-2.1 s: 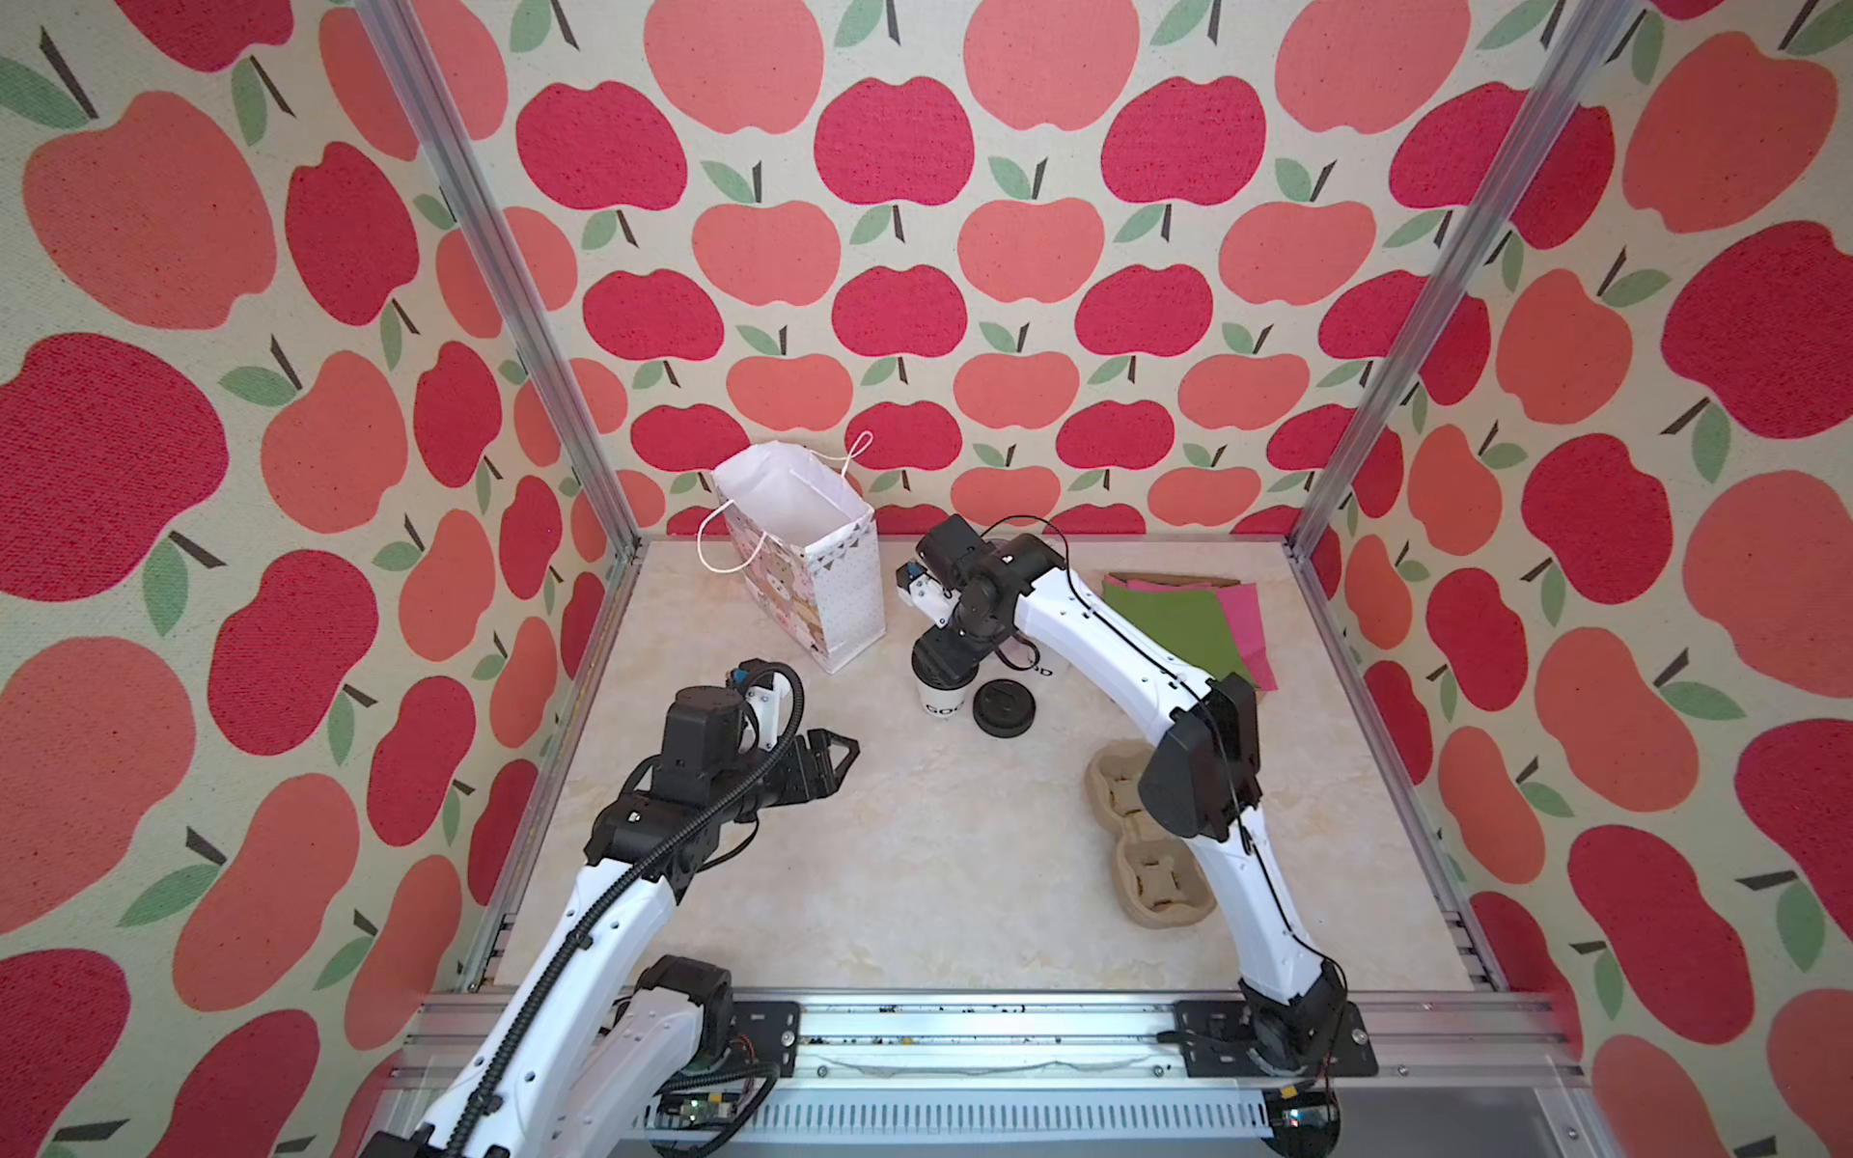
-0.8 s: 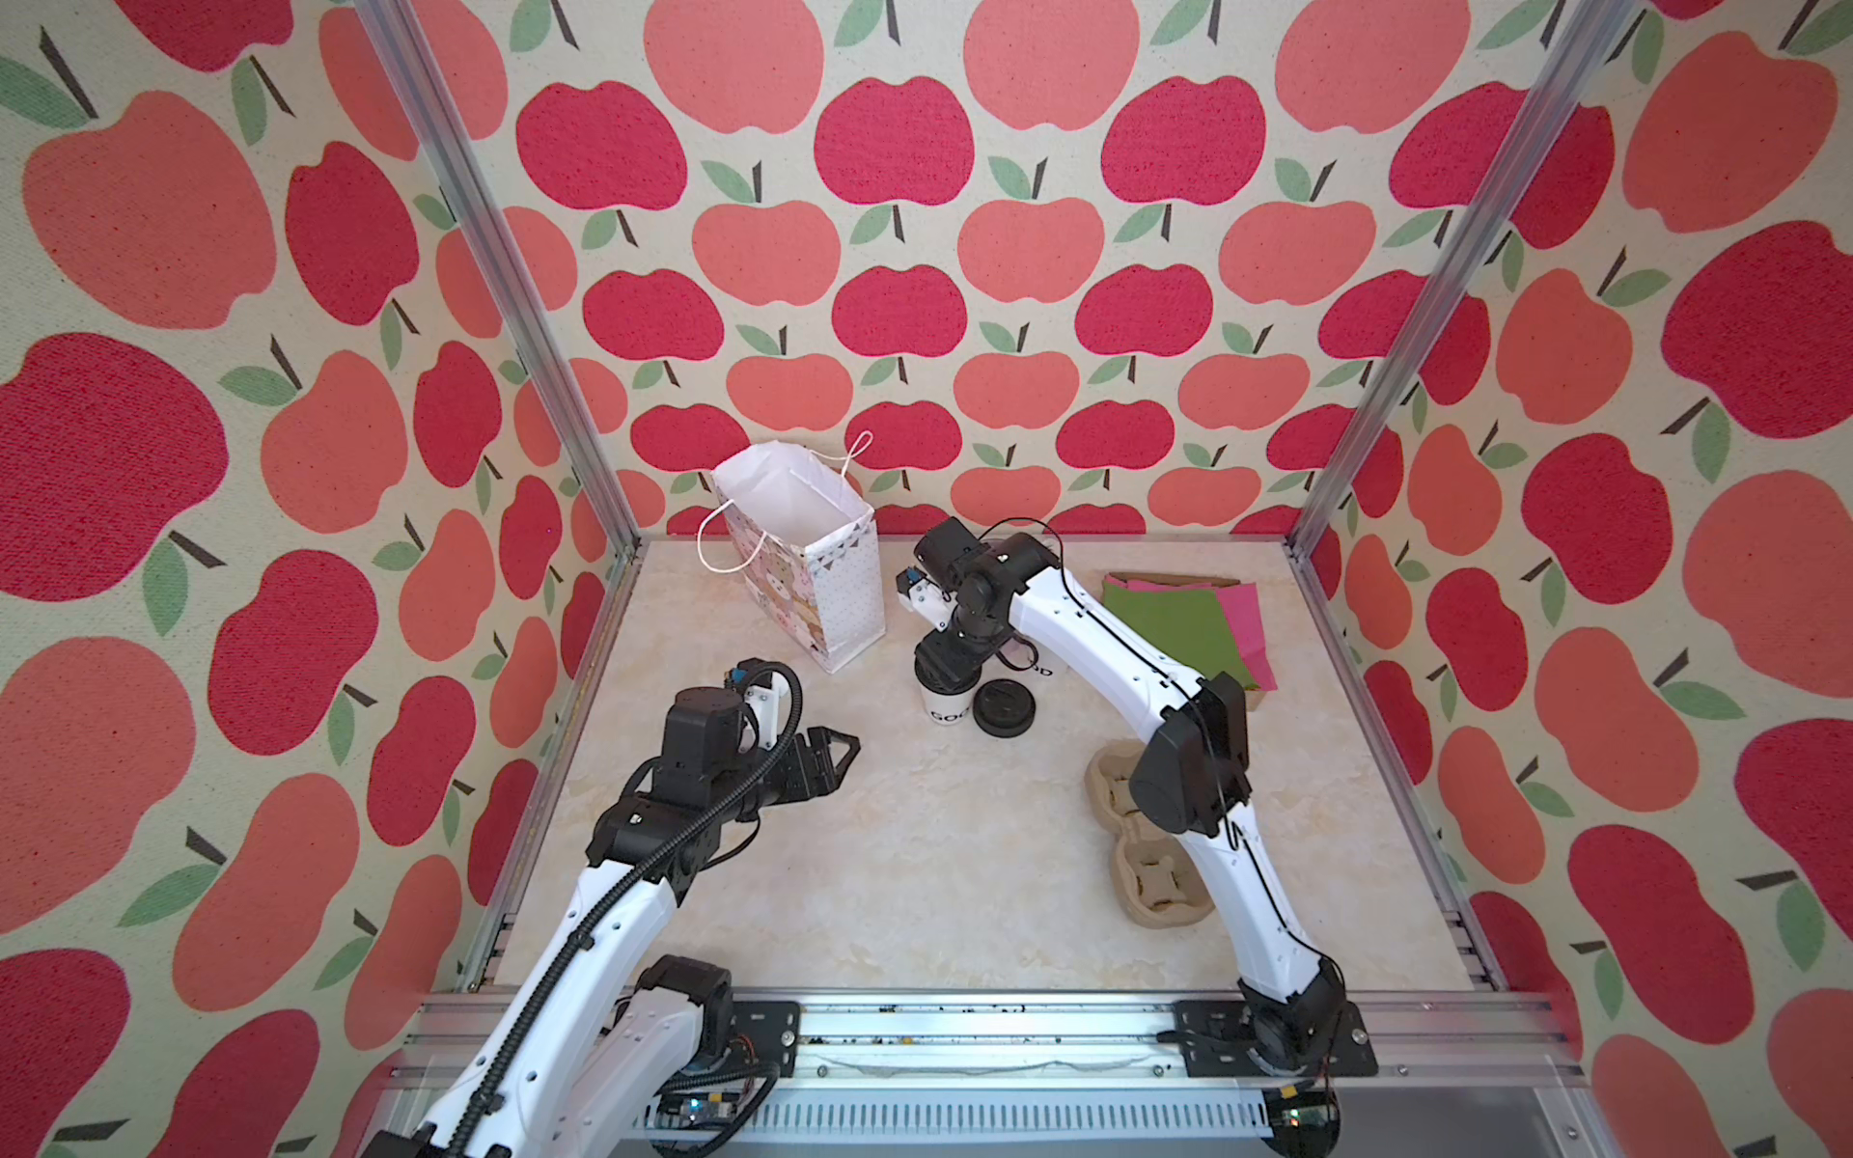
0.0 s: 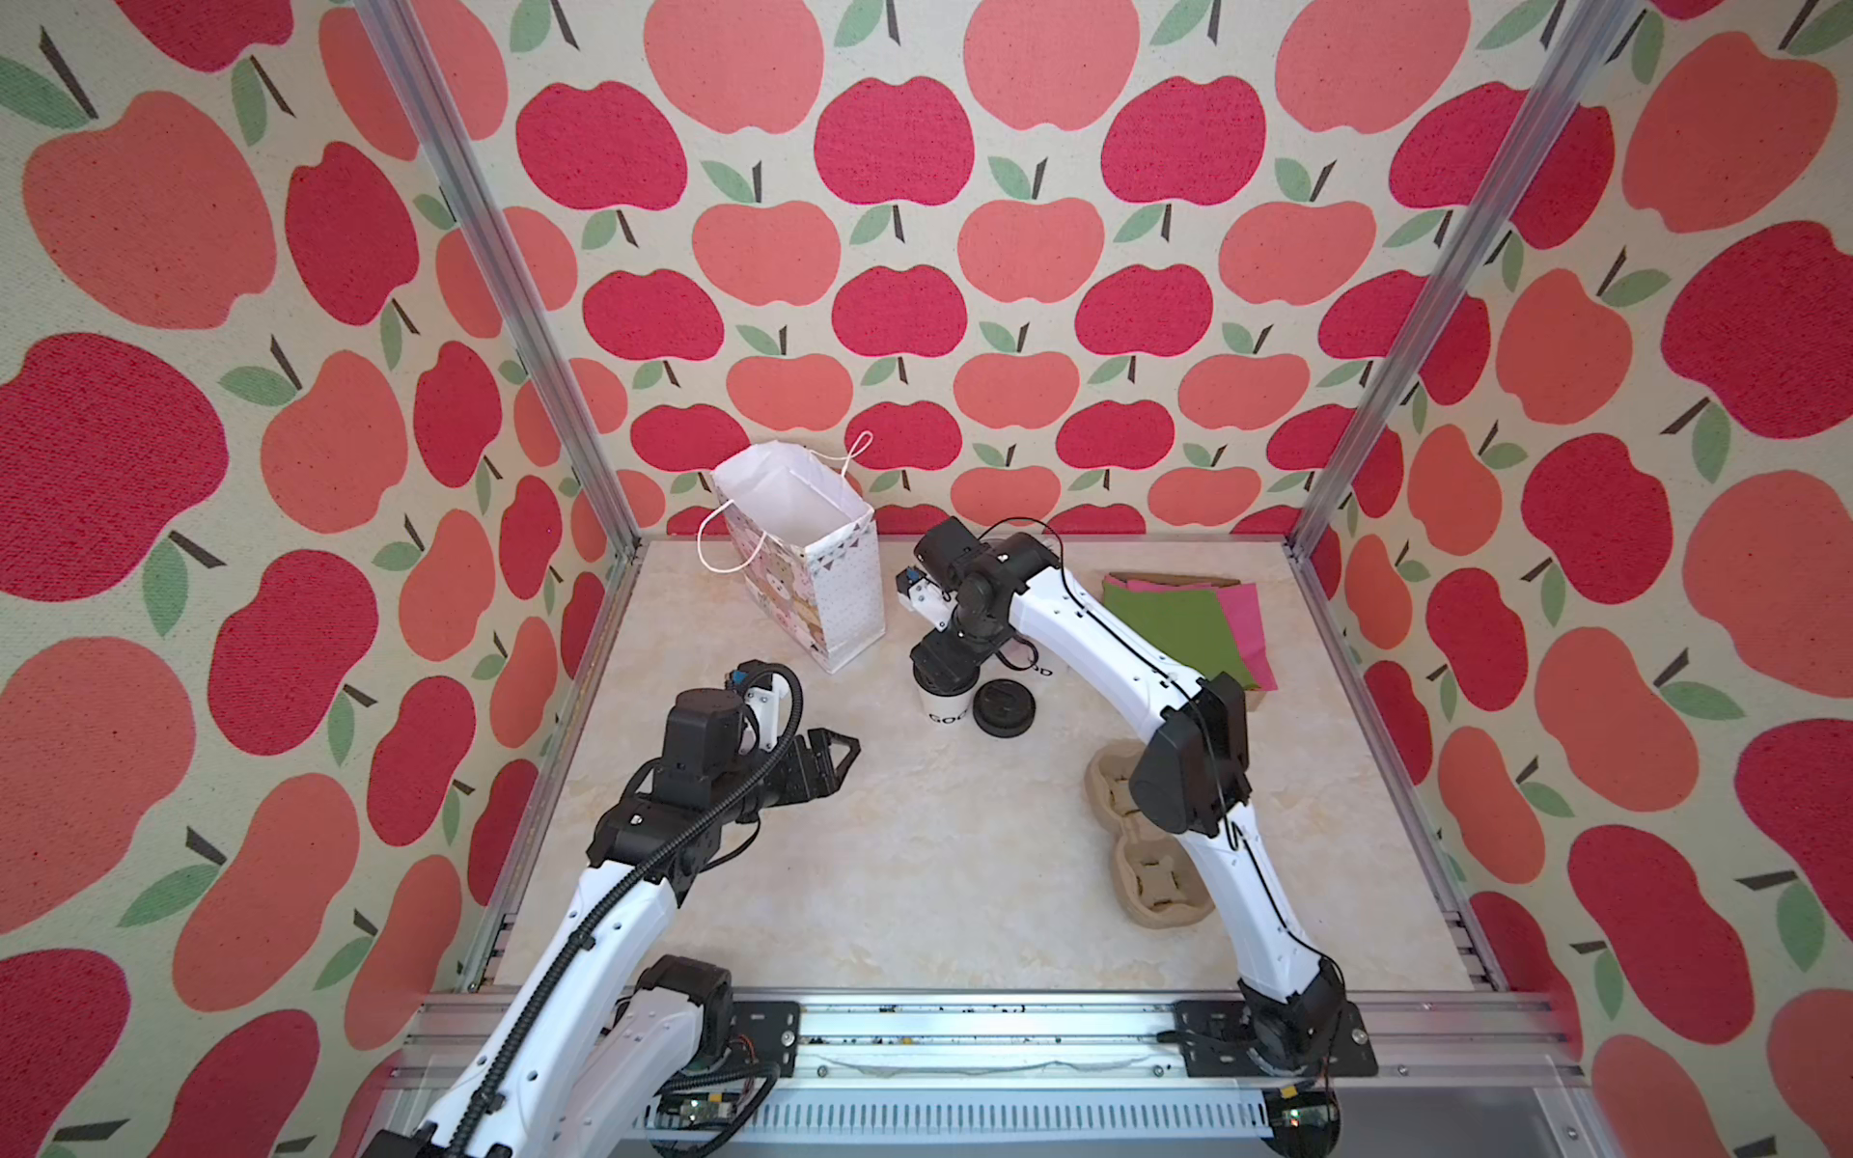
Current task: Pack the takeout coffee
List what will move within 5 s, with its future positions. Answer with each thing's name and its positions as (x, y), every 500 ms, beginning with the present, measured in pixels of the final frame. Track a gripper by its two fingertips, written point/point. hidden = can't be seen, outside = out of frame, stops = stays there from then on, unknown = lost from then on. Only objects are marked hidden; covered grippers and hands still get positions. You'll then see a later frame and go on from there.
floral paper gift bag: (802, 556) (802, 556) (802, 556) (802, 556) (802, 556) (802, 556) (795, 597) (787, 638) (814, 692) (830, 730) (828, 740)
left gripper: (860, 744)/(854, 756) (857, 741)/(851, 756) (790, 593)/(785, 631) (753, 512)/(761, 544) (753, 504)/(761, 533) (764, 512)/(770, 527) (751, 558)/(757, 572) (738, 604)/(744, 616) (755, 669)/(759, 681) (770, 687)/(778, 709) (766, 620)/(772, 654)
right gripper: (921, 651)/(964, 677) (912, 640)/(967, 666) (929, 602)/(964, 640) (976, 643)/(1010, 683) (987, 648)/(1025, 689) (999, 660)/(1034, 703) stops

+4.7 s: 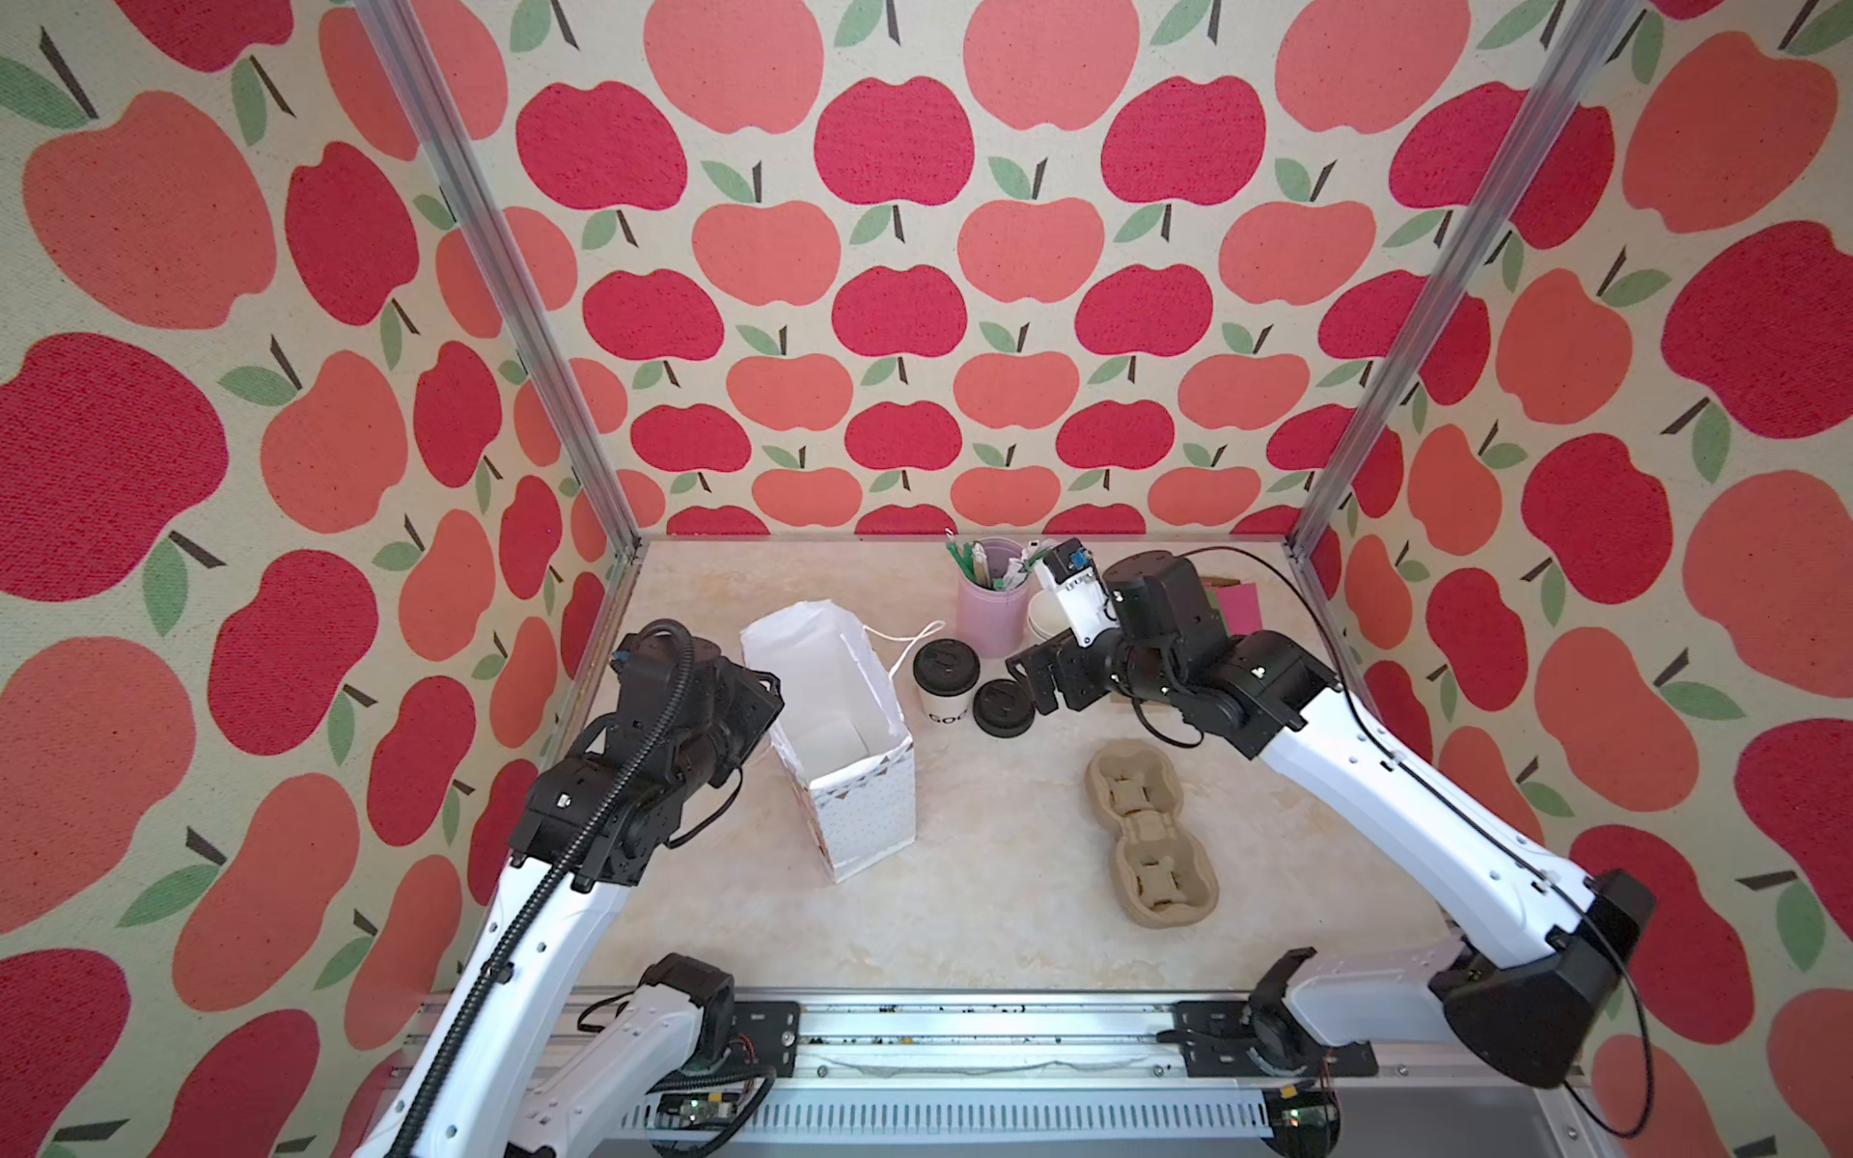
floral paper gift bag: (828, 738) (828, 741) (828, 741) (828, 741) (828, 741) (824, 737) (844, 741) (870, 746) (881, 743) stops
left gripper: (770, 677)/(782, 706) (763, 581)/(765, 620) (787, 582)/(785, 611) (793, 599)/(784, 623) (791, 614)/(775, 635) (790, 624)/(777, 639) (801, 637)/(790, 647) (811, 648)/(803, 657) stops
right gripper: (1007, 663)/(1042, 712) (1005, 668)/(1042, 715) (1016, 669)/(1052, 715) (1022, 671)/(1054, 715) (1024, 676)/(1056, 722) (1031, 683)/(1063, 731) (1035, 686)/(1067, 735) (1039, 687)/(1071, 736) (1044, 690)/(1076, 737) (1054, 695)/(1083, 741) (1105, 745)/(1121, 792)

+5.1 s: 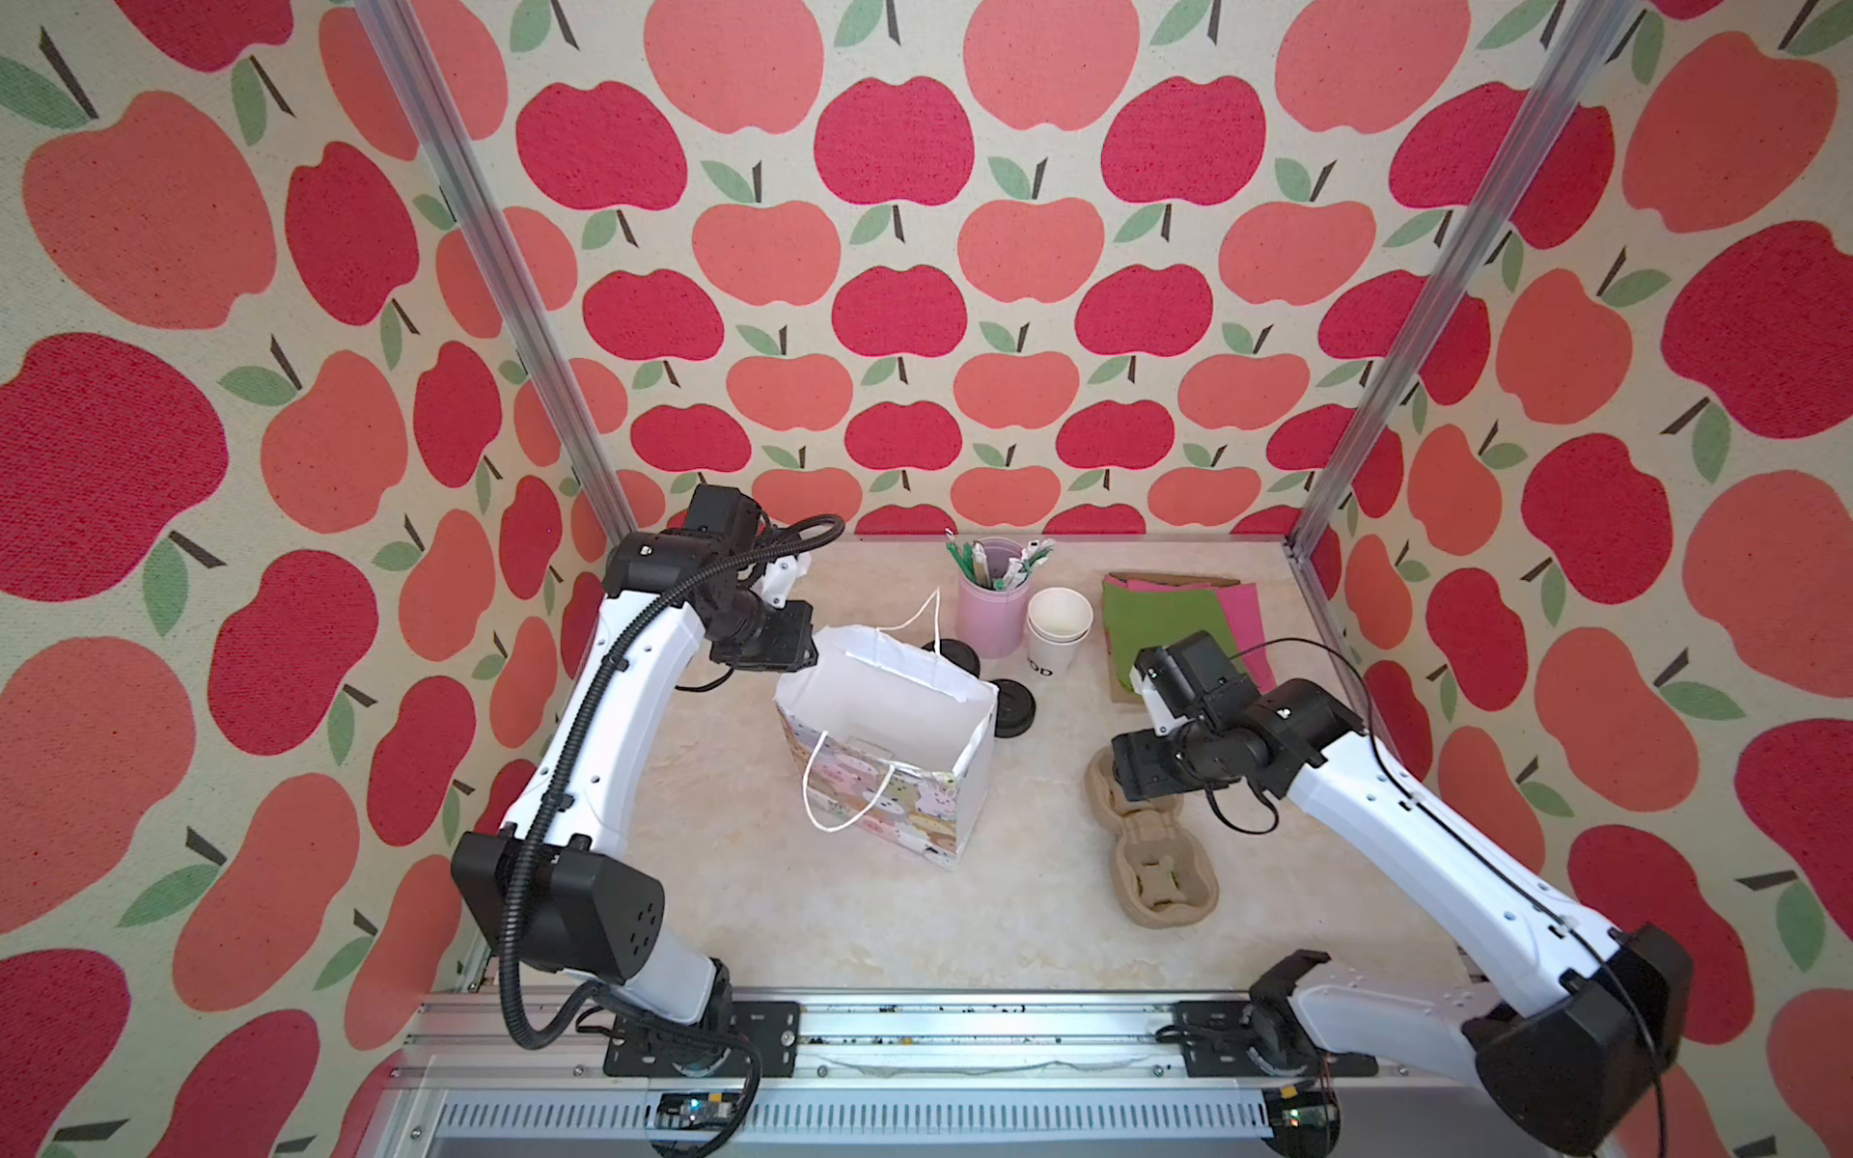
brown cardboard cup carrier: (1152, 831) (1152, 831) (1152, 831) (1152, 831) (1153, 829) (1157, 821) (1160, 760) (1099, 681) (1013, 622) (954, 632) (895, 643)
right gripper: (1115, 756)/(1129, 802) (1132, 787)/(1144, 833) (1133, 800)/(1144, 842) (1132, 811)/(1144, 842) (1133, 815)/(1145, 838) (1139, 806)/(1151, 832) (1141, 751)/(1156, 777) (1082, 682)/(1099, 704) (999, 630)/(1016, 647) (941, 638)/(958, 655) (883, 646)/(900, 663)

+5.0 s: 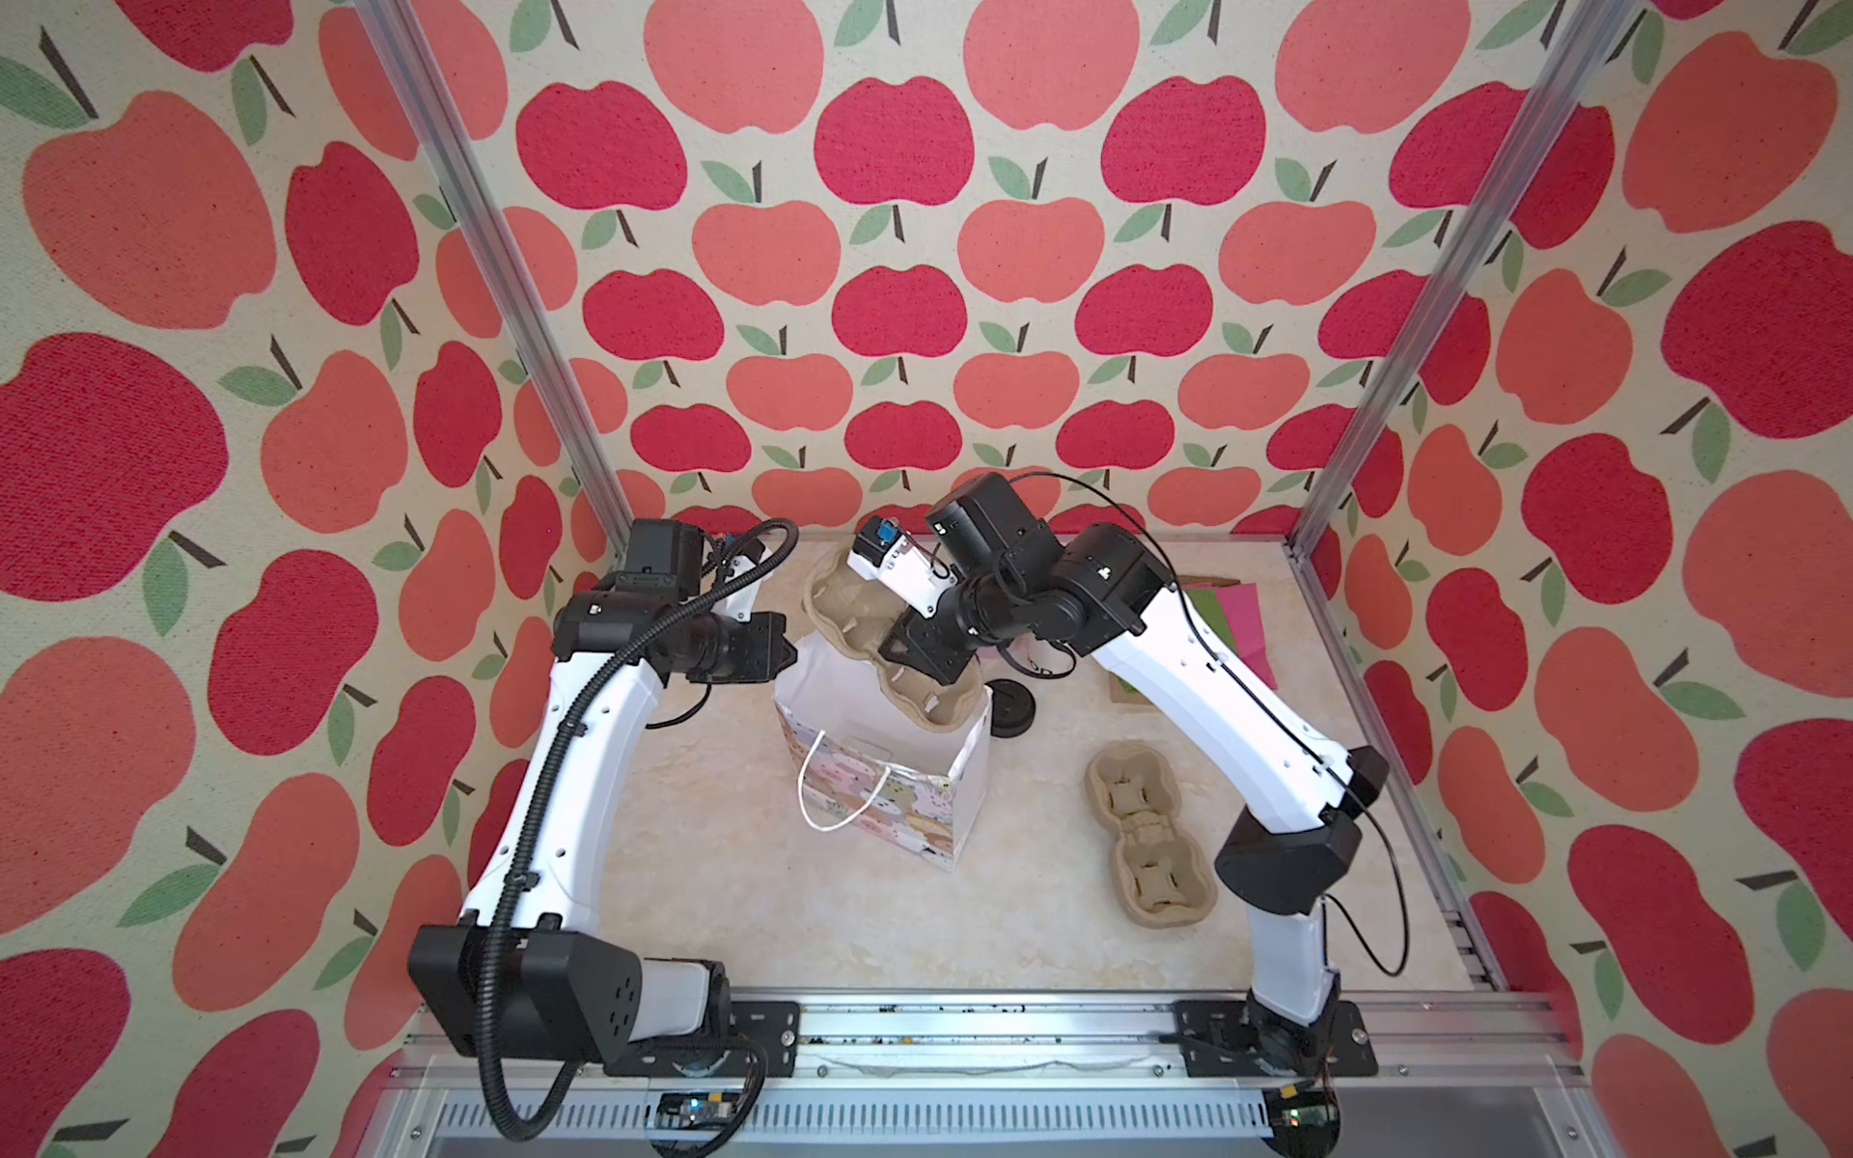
brown cardboard cup carrier: (895, 643) (880, 677) (883, 703) (885, 712) (883, 723) (883, 732) hidden hidden hidden hidden hidden
right gripper: (883, 646)/(900, 663) (866, 675)/(883, 692) (877, 703)/(895, 721) (878, 711)/(896, 728) (870, 720)/(888, 738) (866, 731)/(883, 749) (866, 741)/(883, 757) (866, 750)/(883, 765) (865, 758)/(883, 772) stops

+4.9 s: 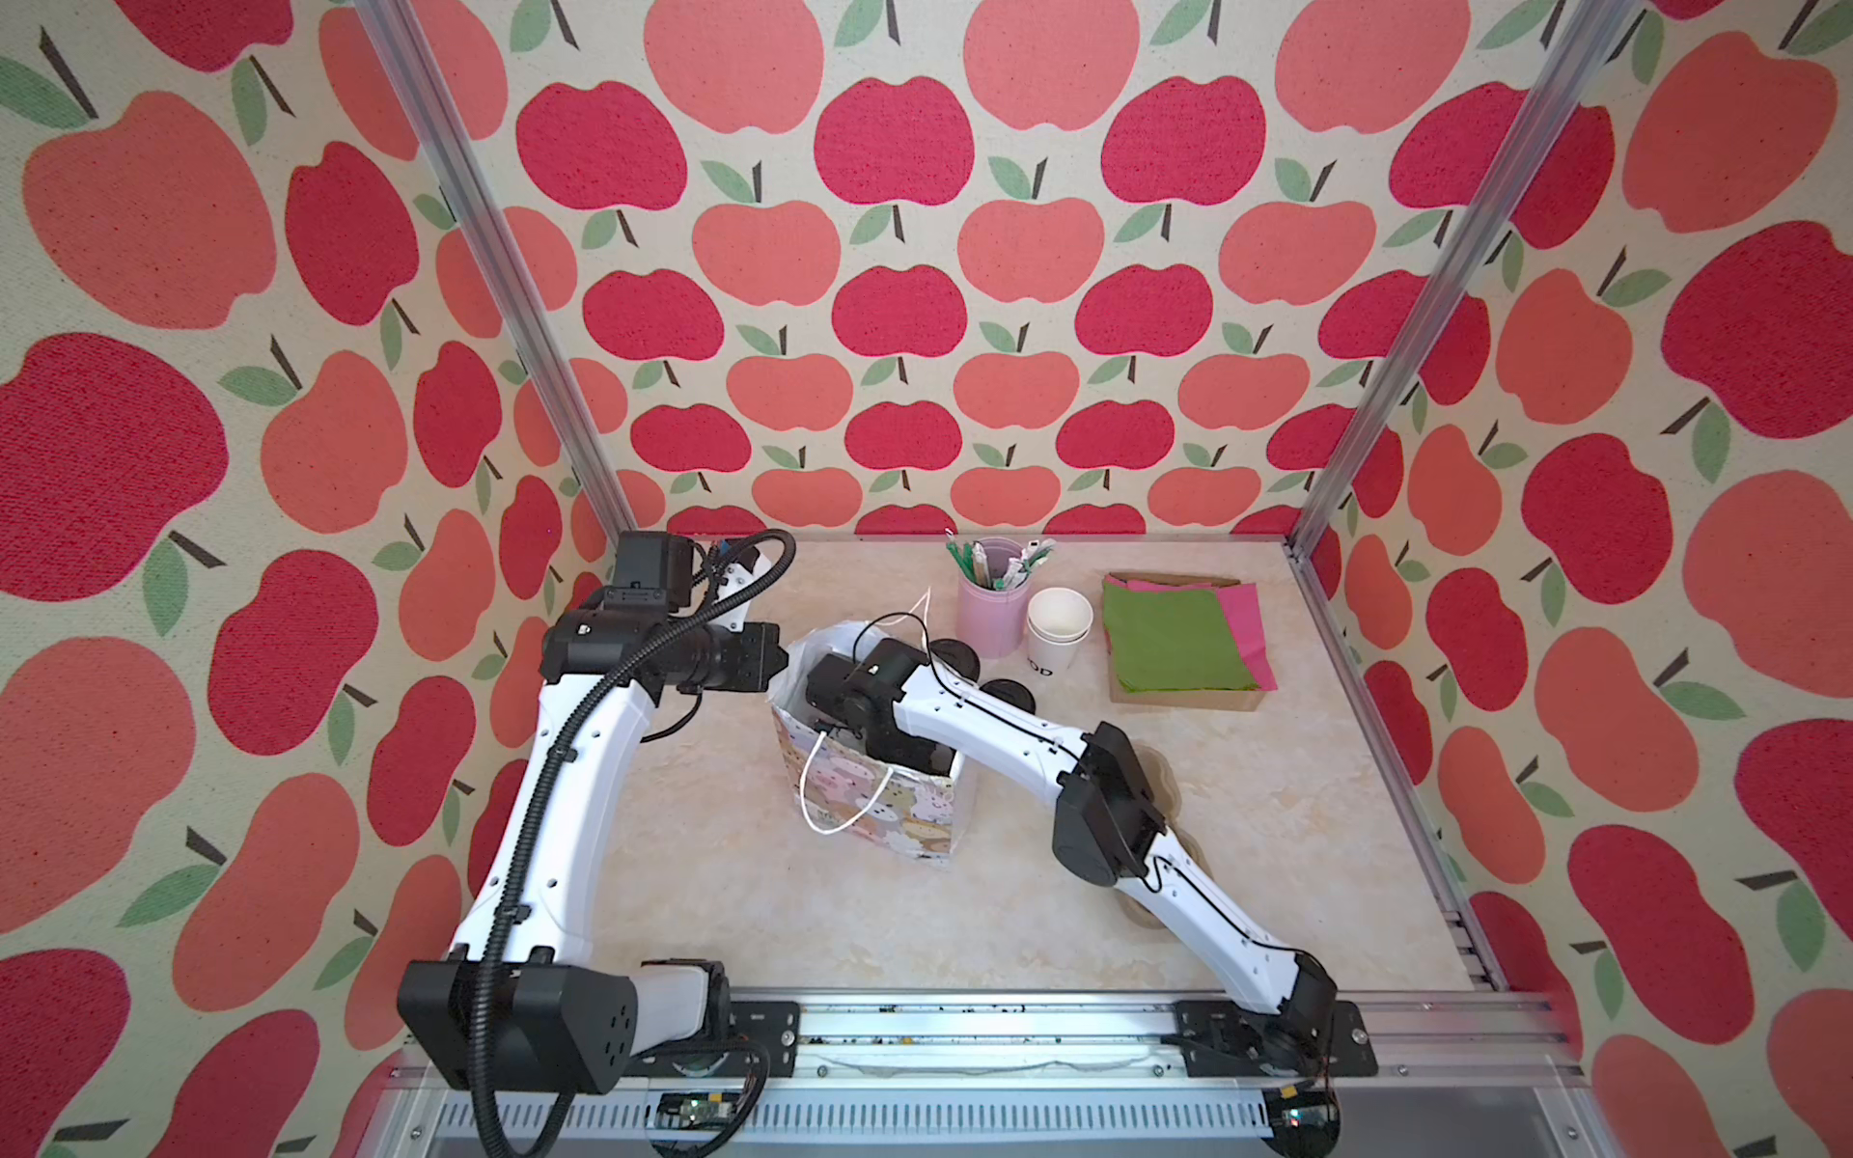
floral paper gift bag: (874, 741) (874, 741) (874, 741) (872, 740) (870, 739) (865, 738) (860, 738) (840, 735) (815, 725) (798, 714) (795, 713)
left gripper: (788, 654)/(782, 666) (788, 654)/(782, 666) (788, 654)/(782, 666) (785, 655)/(780, 667) (783, 657)/(777, 668) (777, 659)/(771, 670) (769, 661)/(763, 673) (748, 670)/(742, 682) (716, 686)/(710, 697) stops
right gripper: (863, 767)/(880, 782) (857, 761)/(886, 785) (855, 749)/(886, 775) (844, 740)/(879, 768) (830, 730)/(869, 761) (846, 701)/(889, 738) (880, 657)/(929, 704) (940, 617)/(983, 668) (951, 627)/(988, 672) (920, 645)/(963, 682) (912, 649)/(960, 687)

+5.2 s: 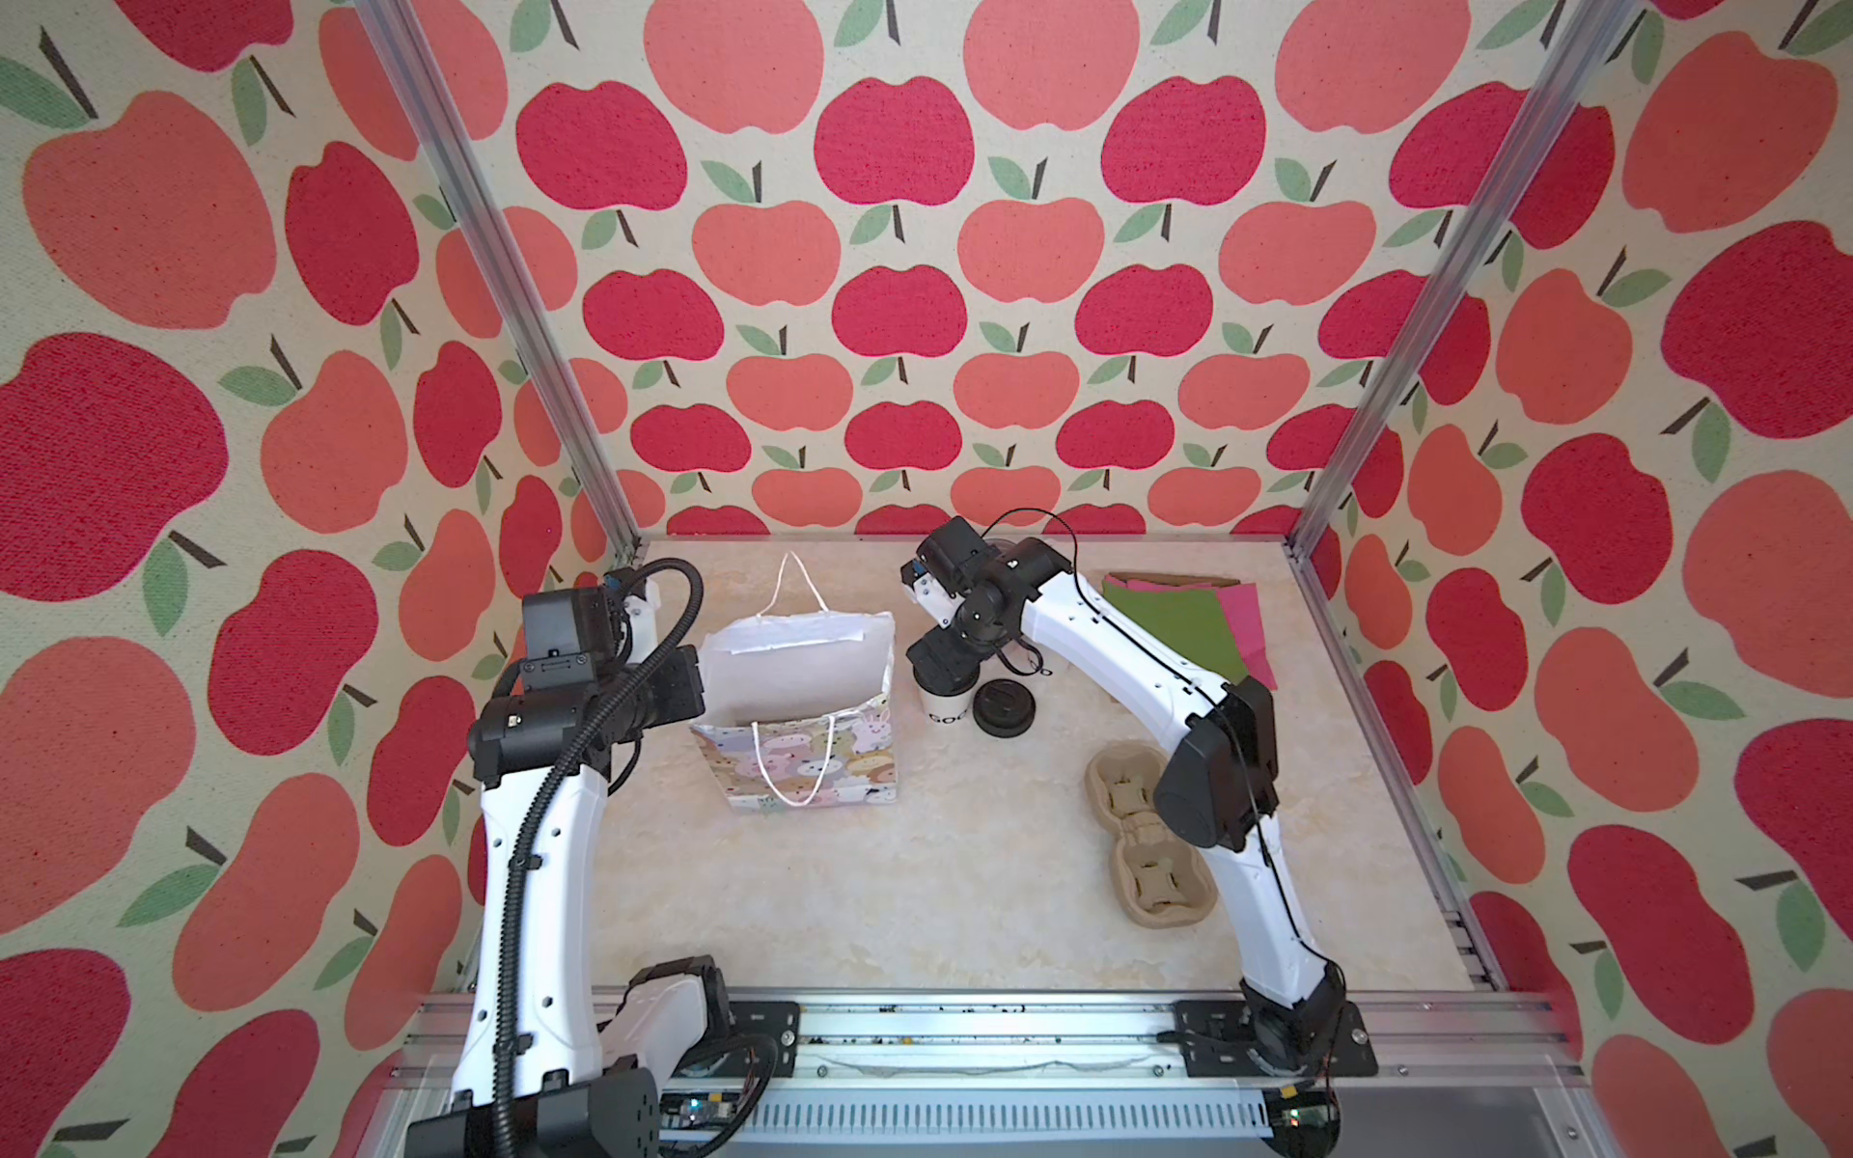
floral paper gift bag: (793, 712) (794, 712) (796, 709) (796, 709) (796, 709) (796, 709) (796, 709) (796, 709) (814, 706) (838, 701) (851, 701)
white coffee cup with black lid: (944, 677) (944, 677) (944, 677) (944, 677) (944, 677) (944, 677) (948, 677) (952, 677) (963, 659) (978, 633) (997, 624)
left gripper: (704, 686)/(698, 698) (706, 686)/(701, 698) (706, 686)/(701, 698) (707, 684)/(702, 697) (709, 672)/(706, 695) (715, 666)/(709, 689) (708, 656)/(704, 681) (704, 654)/(706, 680) (728, 652)/(728, 673) (762, 649)/(757, 664) (770, 635)/(766, 650)
right gripper: (909, 651)/(958, 689) (906, 654)/(958, 690) (907, 654)/(959, 692) (909, 654)/(961, 692) (909, 654)/(961, 692) (912, 654)/(961, 689) (918, 656)/(968, 687) (921, 657)/(972, 686) (933, 640)/(982, 671) (949, 615)/(995, 650) (968, 610)/(1014, 644)

